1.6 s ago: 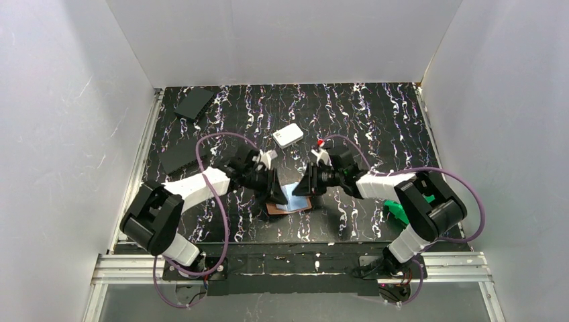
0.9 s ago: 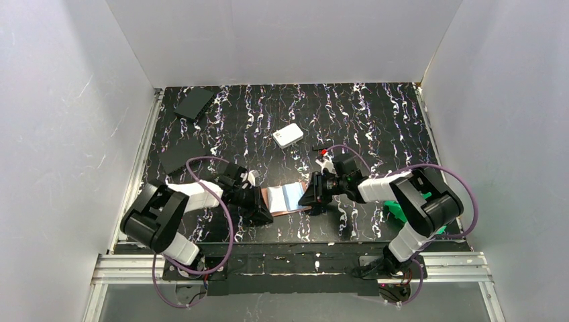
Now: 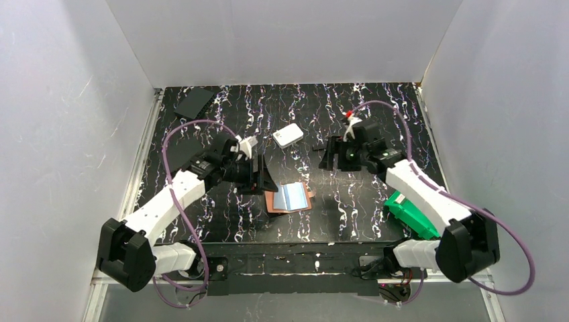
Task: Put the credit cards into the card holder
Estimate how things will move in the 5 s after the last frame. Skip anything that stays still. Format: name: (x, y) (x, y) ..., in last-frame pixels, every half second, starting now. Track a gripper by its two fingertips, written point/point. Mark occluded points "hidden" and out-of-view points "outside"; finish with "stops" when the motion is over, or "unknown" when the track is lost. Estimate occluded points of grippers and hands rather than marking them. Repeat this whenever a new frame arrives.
robot's left gripper: (264, 193)/(278, 189) (271, 171)/(287, 172) (277, 180)/(295, 186) stops
robot's right gripper: (321, 165)/(338, 165) (399, 163)/(420, 179) (397, 181)/(415, 200) (391, 181)/(407, 199) (390, 181)/(407, 199) (390, 181)/(405, 196) (393, 183)/(402, 192) (394, 184)/(402, 192) (395, 184)/(401, 191) stops

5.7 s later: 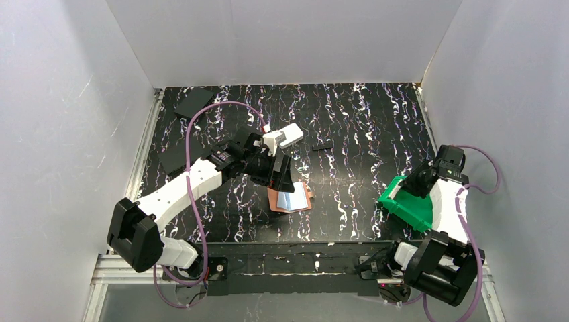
orange credit card with black stripe: (396, 189) (396, 189) (396, 189) (394, 190) (393, 187) (395, 184) (388, 179) (315, 152) (292, 154) (285, 157) (283, 169)
robot's left gripper: (275, 184)/(294, 190) (275, 185)/(295, 190) (276, 184)/(295, 190) (275, 185)/(295, 191) (275, 186)/(294, 191) (275, 186)/(294, 192) (277, 186)/(296, 191) (273, 162)/(283, 154) (275, 157)/(279, 153) (286, 160)/(286, 160) (282, 175)/(283, 175)
robot's right gripper: (401, 184)/(403, 186) (406, 179)/(411, 184) (388, 185)/(400, 198) (390, 183)/(398, 191) (394, 184)/(396, 187) (397, 188)/(397, 188) (406, 157)/(406, 157) (302, 157)/(302, 157) (296, 149)/(296, 149) (294, 150)/(294, 150) (302, 167)/(310, 167)

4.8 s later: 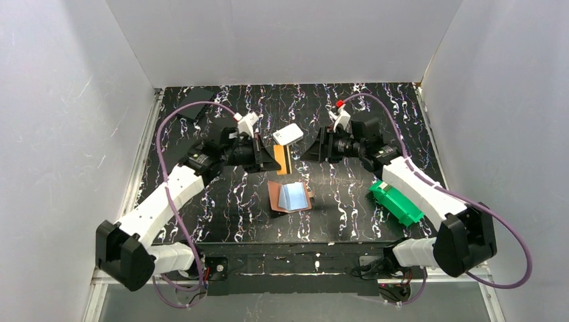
orange credit card with black stripe: (282, 159) (285, 180) (284, 193) (280, 198) (280, 198) (281, 196) (282, 195) (282, 196) (281, 197) (287, 197) (289, 197)
robot's left gripper: (281, 167)/(281, 167) (284, 194)/(285, 193) (279, 201)/(280, 201) (279, 205)/(280, 205) (282, 203)/(282, 203) (281, 202)/(282, 202) (282, 200)/(283, 200) (280, 203)/(283, 202) (276, 204)/(287, 201) (284, 202)/(296, 200) (287, 202)/(301, 202)
robot's right gripper: (300, 158)/(310, 158) (306, 191)/(307, 191) (303, 195)/(303, 195) (305, 199)/(305, 199) stops

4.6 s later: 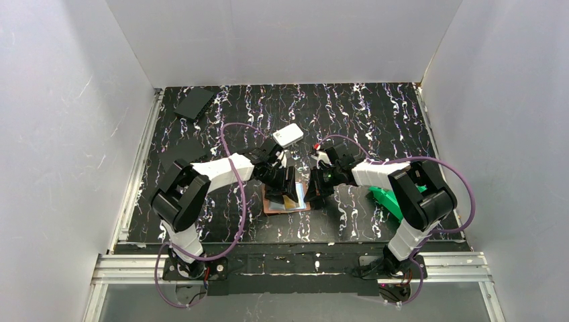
robot's left gripper: (284, 202)/(297, 200) (287, 202)/(301, 202) (288, 201)/(302, 202) (288, 199)/(304, 201) (285, 196)/(303, 196) (291, 198)/(294, 198) (289, 198)/(291, 198) (287, 201)/(288, 201) (287, 201)/(288, 201) (285, 198)/(289, 198) (262, 190)/(270, 190)
robot's right gripper: (304, 200)/(304, 200) (303, 200)/(303, 200) (303, 200)/(303, 200) (303, 200)/(304, 200) (305, 198)/(308, 199) (304, 197)/(307, 197) (302, 194)/(305, 195) (300, 194)/(303, 195) (295, 192)/(299, 193) (289, 189)/(293, 191) (274, 199)/(278, 201)

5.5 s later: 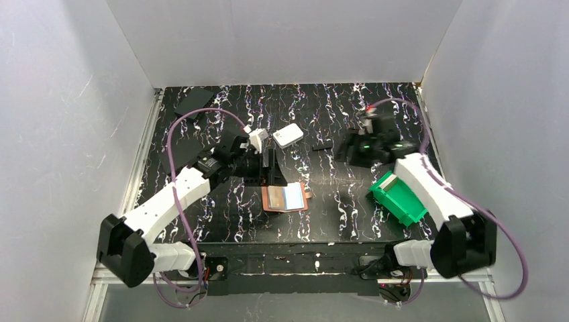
green plastic bin: (400, 197) (400, 197) (400, 197) (400, 196) (398, 195) (395, 192) (392, 188) stops
orange credit card with black stripe: (389, 181) (389, 181) (389, 181) (387, 181) (384, 180) (382, 178) (381, 175) (387, 173) (372, 177) (335, 187) (297, 196)
robot's left gripper: (270, 184)/(287, 183) (280, 178)/(296, 179) (280, 178)/(296, 181) (280, 178)/(296, 181) (280, 178)/(296, 181) (281, 178)/(296, 181) (281, 178)/(296, 181) (280, 179)/(296, 182) (275, 184)/(285, 184) (270, 200)/(274, 200) (267, 204)/(270, 204)
robot's right gripper: (334, 159)/(348, 163) (380, 176)/(398, 191) (376, 175)/(392, 190) (377, 171)/(391, 185) (379, 171)/(388, 181) (382, 174)/(386, 178) (386, 176)/(386, 176) (392, 175)/(392, 175) (346, 143)/(346, 143) (302, 184)/(302, 184) (294, 193)/(294, 193)

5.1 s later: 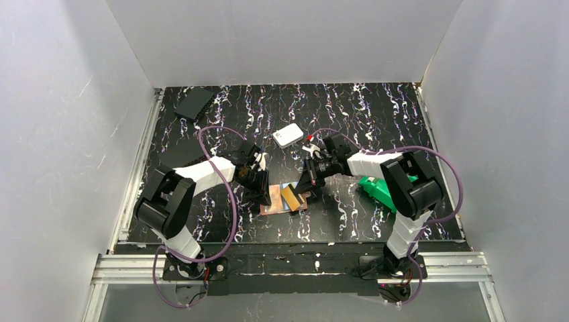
brown card holder with clear sleeves: (284, 198) (284, 198) (284, 197) (284, 196) (283, 194) (283, 194) (282, 195) (280, 196) (289, 195) (298, 192) (306, 190)
orange credit card with black stripe: (292, 197) (290, 197) (286, 194) (282, 191) (279, 192) (279, 193) (276, 196) (272, 198) (281, 197) (291, 196) (300, 195)
robot's right gripper: (294, 192)/(294, 192) (293, 193)/(293, 193) (290, 192)/(290, 192) (286, 187)/(286, 187) (283, 189)/(283, 189) (285, 190)/(287, 189) (278, 192)/(278, 192) (273, 195)/(275, 195) (275, 199)/(278, 198) (273, 199)/(276, 199) (281, 195)/(291, 192)

